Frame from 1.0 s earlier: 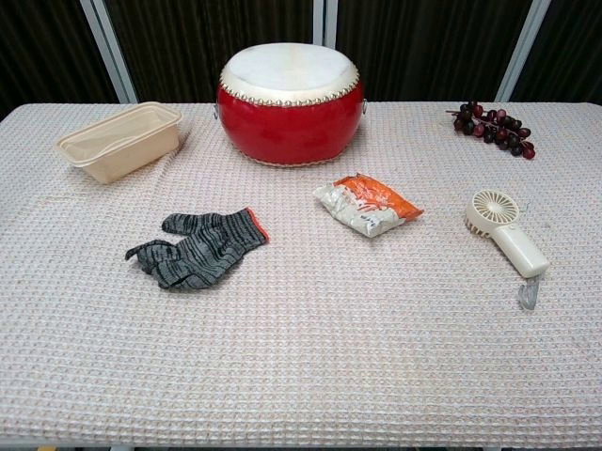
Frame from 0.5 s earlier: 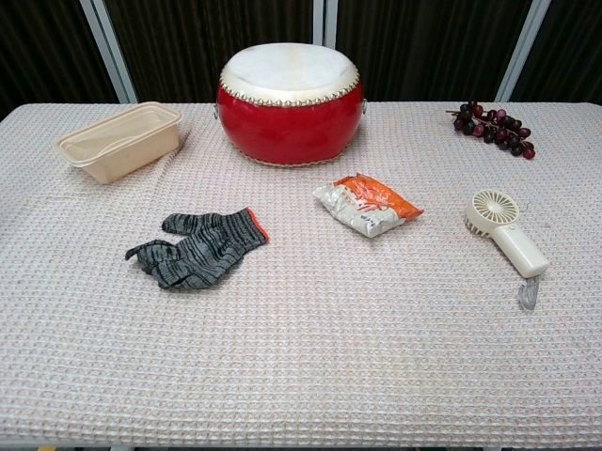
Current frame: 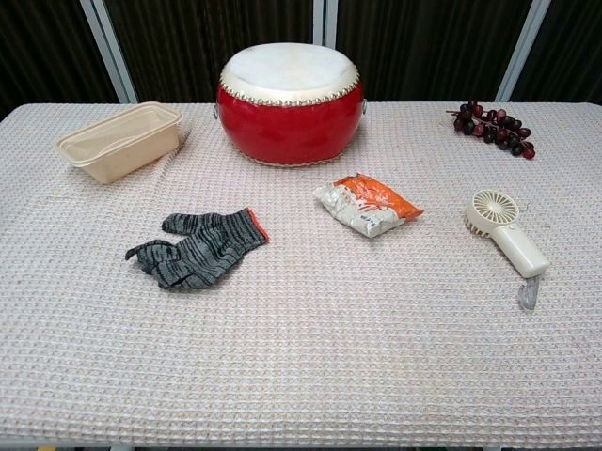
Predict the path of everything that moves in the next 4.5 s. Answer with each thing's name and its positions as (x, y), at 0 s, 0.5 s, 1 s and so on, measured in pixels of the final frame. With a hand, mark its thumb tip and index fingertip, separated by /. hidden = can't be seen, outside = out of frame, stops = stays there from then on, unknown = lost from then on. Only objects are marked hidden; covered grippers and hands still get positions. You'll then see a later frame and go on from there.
right robot hand: outside (600, 197)/(587, 154) (574, 248)/(514, 218) (565, 249)/(506, 221) (567, 252)/(509, 224) (566, 261)/(508, 227) (564, 265)/(507, 229) outside outside outside

